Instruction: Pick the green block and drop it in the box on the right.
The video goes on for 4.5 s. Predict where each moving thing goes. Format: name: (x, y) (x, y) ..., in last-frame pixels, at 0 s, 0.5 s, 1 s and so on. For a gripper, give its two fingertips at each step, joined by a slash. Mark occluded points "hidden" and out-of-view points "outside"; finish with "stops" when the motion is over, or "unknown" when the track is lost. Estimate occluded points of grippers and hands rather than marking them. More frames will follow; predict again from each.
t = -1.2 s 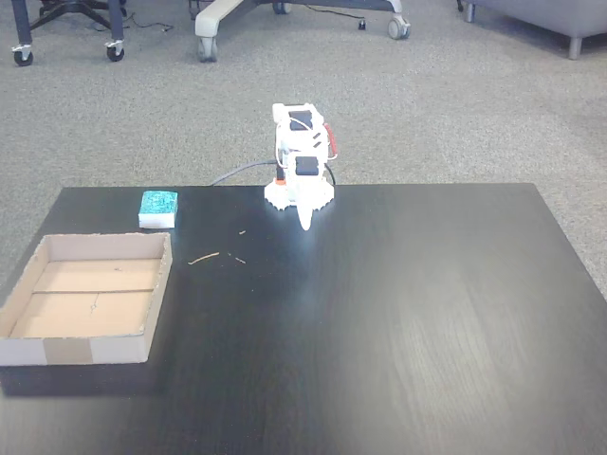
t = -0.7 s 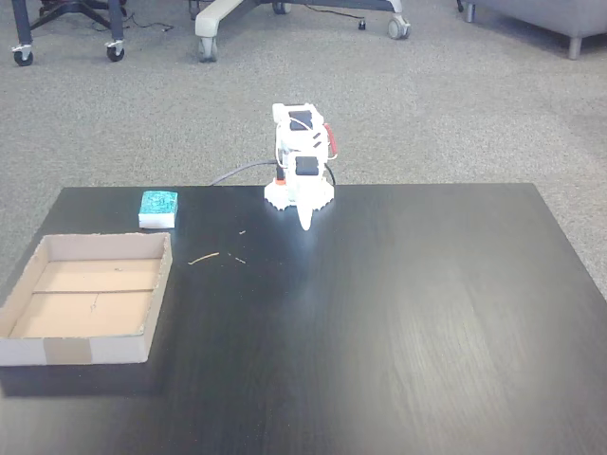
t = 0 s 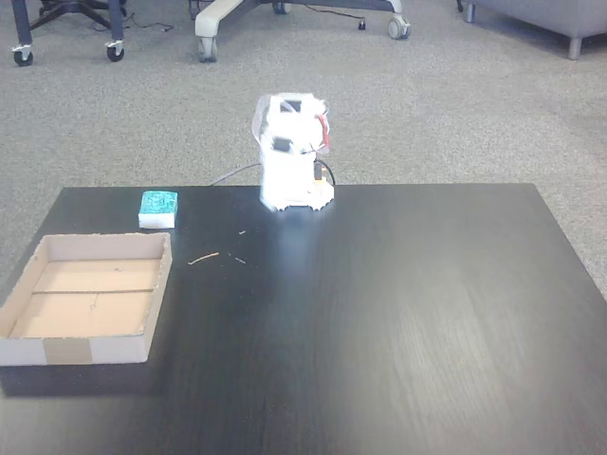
green and white tissue pack block: (158, 209) (158, 209) (155, 209) (171, 206) (128, 176) (61, 181) (57, 263) (83, 300) stops
white robot gripper: (268, 206)/(274, 210) (92, 100)/(156, 151) (101, 209)/(176, 211) (152, 220)/(188, 208) (112, 180)/(147, 183) (52, 175)/(83, 193) (103, 223)/(124, 235) (258, 171)/(265, 175) (302, 227)/(303, 230) (311, 227)/(312, 229)

